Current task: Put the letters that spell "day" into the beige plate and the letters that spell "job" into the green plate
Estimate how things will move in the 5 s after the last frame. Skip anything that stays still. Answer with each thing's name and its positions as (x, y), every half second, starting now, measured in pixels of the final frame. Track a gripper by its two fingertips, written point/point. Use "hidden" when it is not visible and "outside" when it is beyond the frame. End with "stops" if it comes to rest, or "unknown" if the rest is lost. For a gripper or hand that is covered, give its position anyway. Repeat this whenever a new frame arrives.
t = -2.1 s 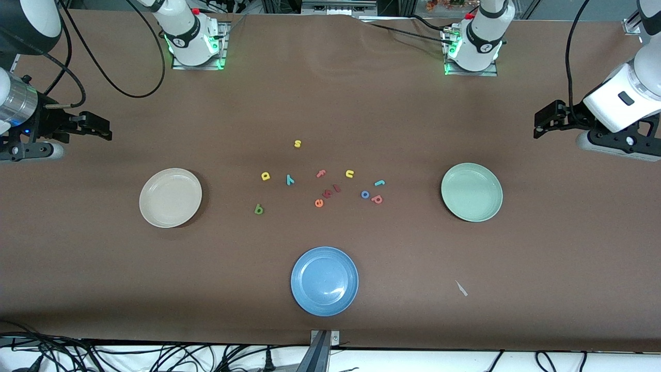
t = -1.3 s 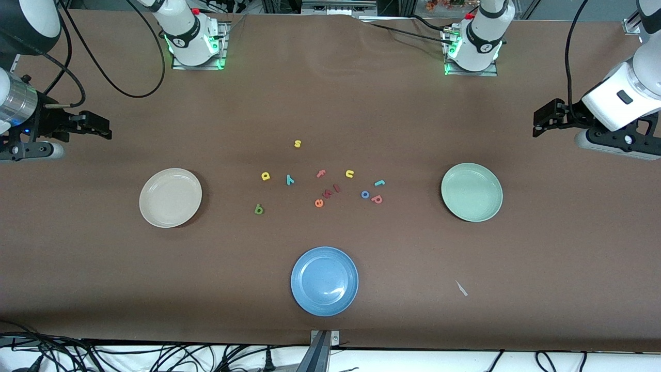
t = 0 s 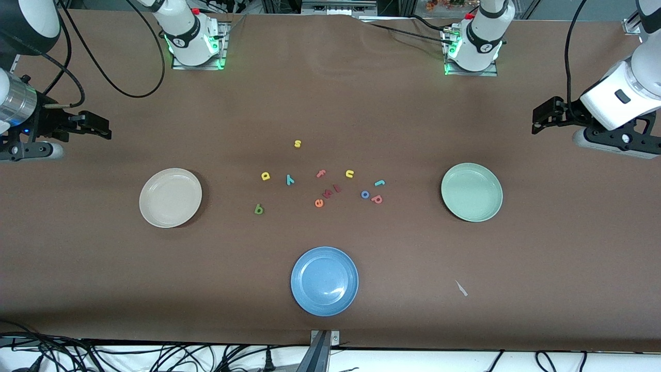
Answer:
robot's left gripper: (534, 130)/(576, 138) (533, 129)/(575, 138) (532, 129)/(574, 138) (532, 129)/(574, 137) (532, 129)/(574, 137) (532, 129)/(574, 137) (532, 129)/(574, 137) (532, 129)/(574, 137) (526, 128)/(568, 137) (494, 133)/(532, 145) (425, 136)/(456, 153)

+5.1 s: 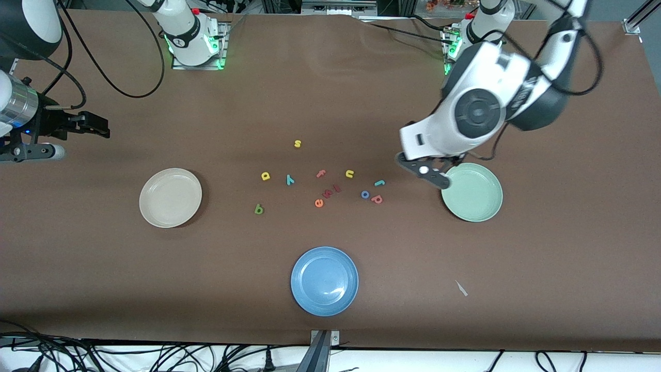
robot's left gripper: (413, 140)/(442, 157) (372, 160)/(392, 183) (373, 161)/(386, 186) (376, 164)/(384, 183) (378, 171)/(384, 185) (377, 175)/(382, 187) (377, 177)/(381, 188) (378, 181)/(379, 183) (385, 179)/(386, 181) (439, 187)/(440, 190) (480, 191)/(482, 193)
robot's right gripper: (68, 136)/(107, 135) (73, 138)/(112, 136) (105, 162)/(141, 158) (161, 185)/(195, 183) (219, 191)/(248, 195) (242, 200)/(268, 207) (245, 204)/(270, 211) (248, 205)/(268, 210) (252, 208)/(266, 212) (255, 210)/(263, 211) (249, 211)/(257, 212)

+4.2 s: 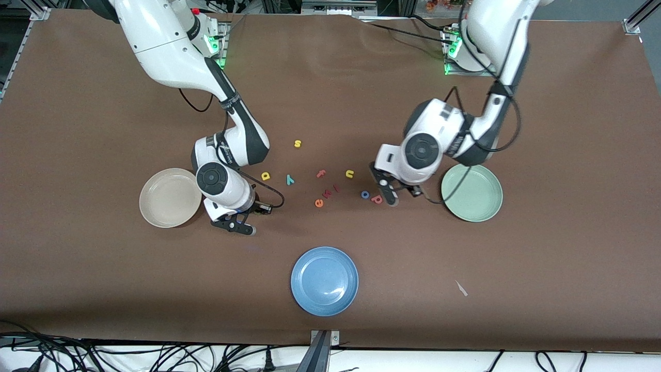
robot's left gripper: (404, 179)/(405, 181) (468, 191)/(469, 193) (479, 190)/(481, 192) (474, 183)/(484, 199) (456, 176)/(474, 199) (409, 178)/(423, 204) (379, 189)/(391, 211) (375, 191)/(383, 207) (373, 189)/(380, 204) (373, 194)/(377, 201) (380, 194)/(383, 201)
robot's right gripper: (255, 210)/(262, 212) (256, 210)/(263, 212) (229, 213)/(237, 213) (200, 203)/(208, 202) (168, 197)/(177, 195) (167, 194)/(191, 190) (202, 184)/(229, 182) (237, 174)/(264, 174) (249, 173)/(274, 169) (250, 176)/(274, 169) (254, 177)/(274, 171)

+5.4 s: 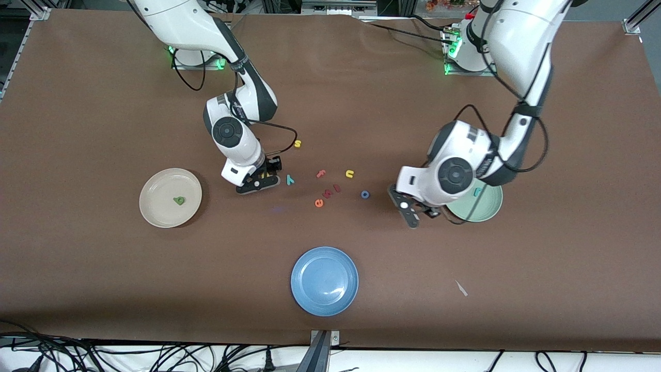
yellow letter a: hidden (265, 176) (265, 176) (265, 176) (265, 176) (265, 176) (265, 176) hidden hidden hidden (185, 190)
robot's left gripper: (414, 195)/(418, 202) (461, 196)/(466, 203) (464, 188)/(468, 194) (462, 181)/(476, 201) (425, 178)/(441, 203) (379, 177)/(397, 199) (360, 185)/(372, 200) (360, 186)/(370, 199) (361, 187)/(370, 200) (362, 190)/(369, 200) (368, 193)/(372, 199)
robot's right gripper: (257, 178)/(274, 173) (258, 178)/(274, 173) (258, 177)/(273, 173) (260, 177)/(271, 174) (260, 177)/(270, 174) (260, 177)/(269, 174) (261, 177)/(268, 175) (257, 181)/(265, 179) (204, 193)/(212, 191) (174, 192)/(182, 189) (169, 193)/(194, 182)

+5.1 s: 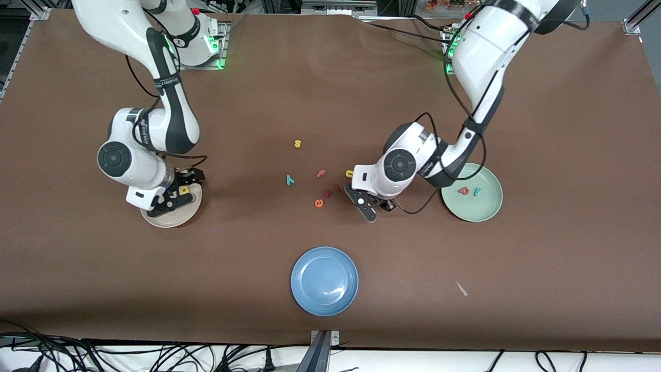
robot's left gripper: (372, 193)/(377, 199) (430, 193)/(435, 198) (488, 191)/(494, 196) (476, 178)/(481, 183) (468, 174)/(478, 182) (470, 172)/(491, 190) (476, 168)/(500, 185) (496, 139)/(529, 155) (540, 123)/(584, 134) (520, 128)/(561, 138) (533, 122)/(573, 128)
robot's right gripper: (173, 193)/(200, 182) (221, 189)/(248, 182) (255, 187)/(281, 180) (270, 185)/(296, 178) (280, 183)/(300, 178) (282, 183)/(298, 178) (282, 183)/(296, 179) (284, 183)/(293, 181) (286, 183)/(293, 181) (274, 191)/(282, 189) (212, 201)/(220, 199)

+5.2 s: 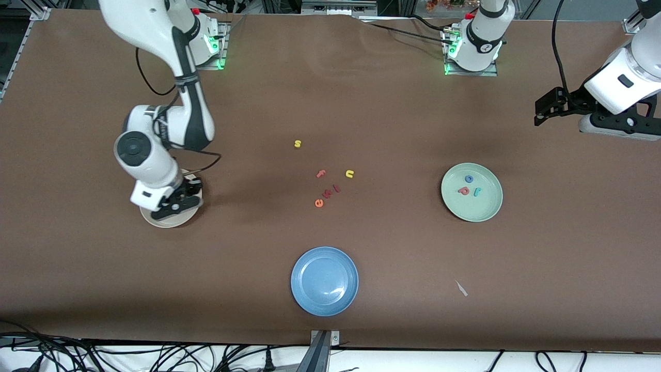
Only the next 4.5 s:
robot's right gripper: (184, 201)/(192, 198) (156, 201)/(175, 196) (168, 200)/(196, 193) (185, 196)/(213, 191) (191, 189)/(219, 186) (157, 177)/(187, 173) (112, 142)/(148, 138) (67, 117)/(107, 116) (70, 130)/(109, 130) (65, 129)/(105, 129)

